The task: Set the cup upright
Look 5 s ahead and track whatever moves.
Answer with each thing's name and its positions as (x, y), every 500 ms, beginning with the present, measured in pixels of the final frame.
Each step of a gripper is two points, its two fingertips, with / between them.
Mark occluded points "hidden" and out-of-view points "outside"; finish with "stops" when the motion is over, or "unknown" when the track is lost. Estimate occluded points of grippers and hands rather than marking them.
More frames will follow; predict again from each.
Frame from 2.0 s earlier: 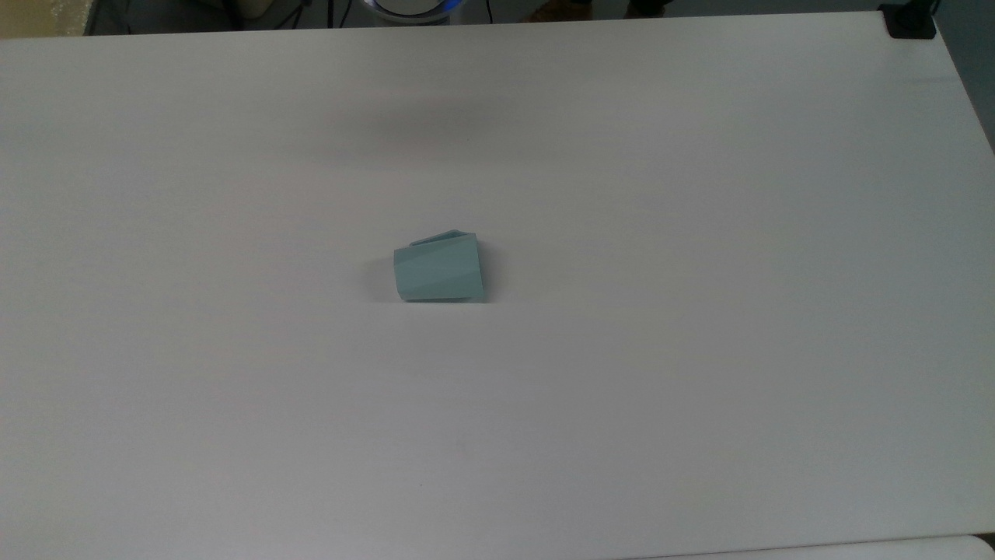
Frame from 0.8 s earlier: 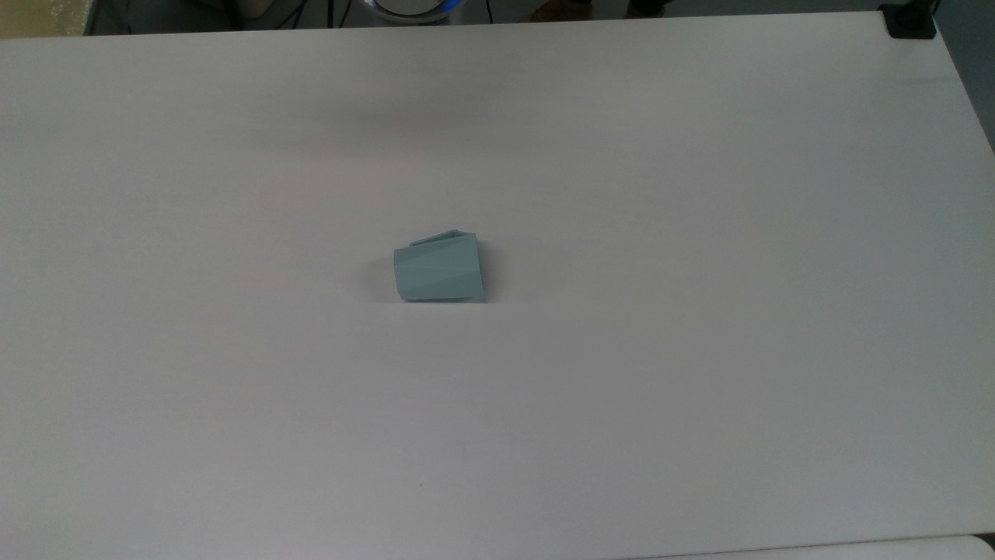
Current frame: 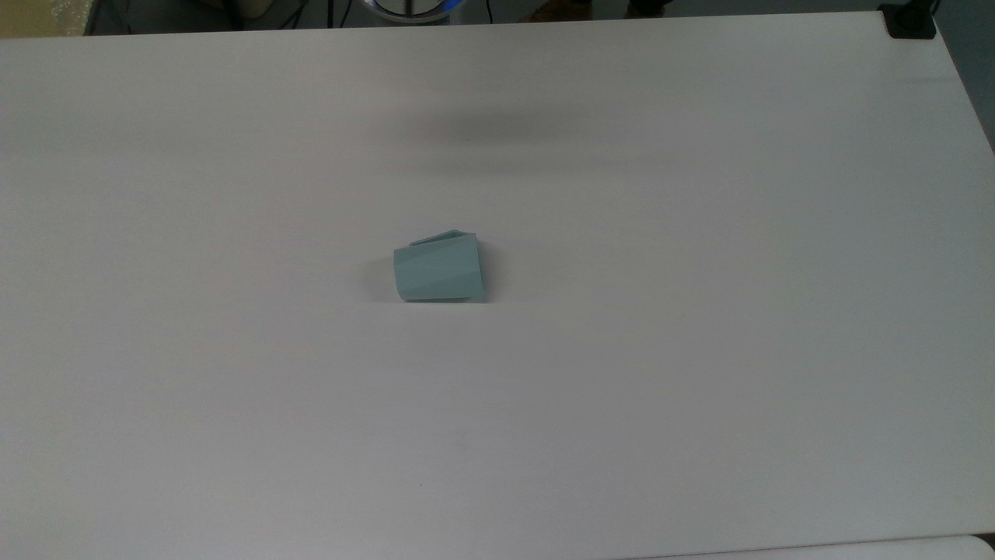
teal hexagonal cup: (440, 269) (440, 269) (440, 269) (440, 269) (440, 269) (440, 269) (440, 269) (441, 269) (446, 269) (452, 267) (463, 246)
black robot gripper: outside (409, 107)/(497, 123) (445, 148)/(522, 166) (476, 190)/(540, 209) (482, 217)/(537, 234) (463, 243)/(513, 260) (439, 259)/(475, 275) (443, 267)/(459, 276) (450, 273)/(454, 277) (450, 267)/(455, 272) (449, 242)/(456, 246)

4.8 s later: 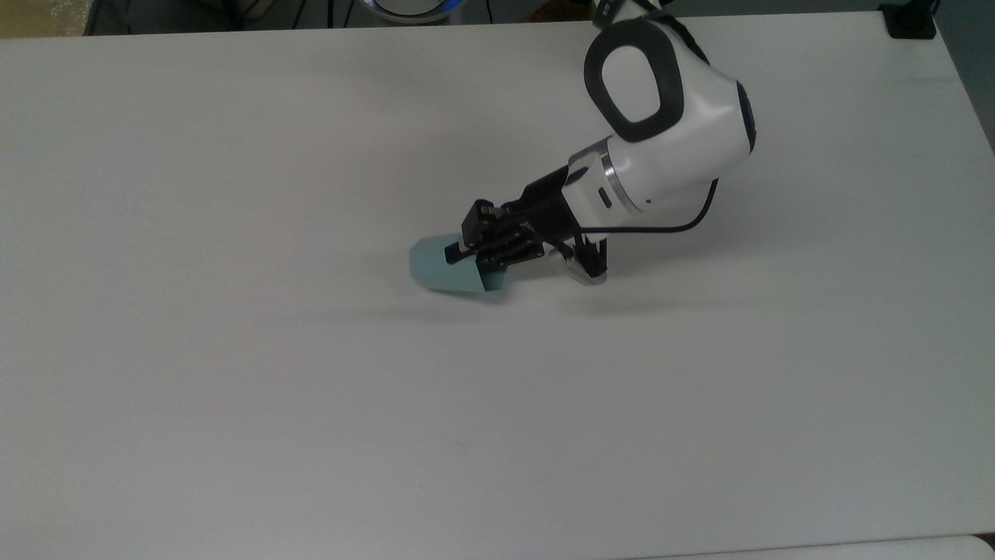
teal hexagonal cup: (459, 263) (471, 215) (459, 192) (443, 192) (435, 214) (454, 235) (459, 238) stops
black robot gripper: (448, 260)/(454, 264) (452, 208)/(460, 211) (419, 194)/(429, 196) (397, 197)/(409, 198) (390, 218)/(403, 217) (410, 237)/(422, 235) (418, 242)/(429, 239) (418, 245)/(430, 242) (403, 238)/(446, 248) (387, 218)/(458, 236) (361, 175)/(443, 195)

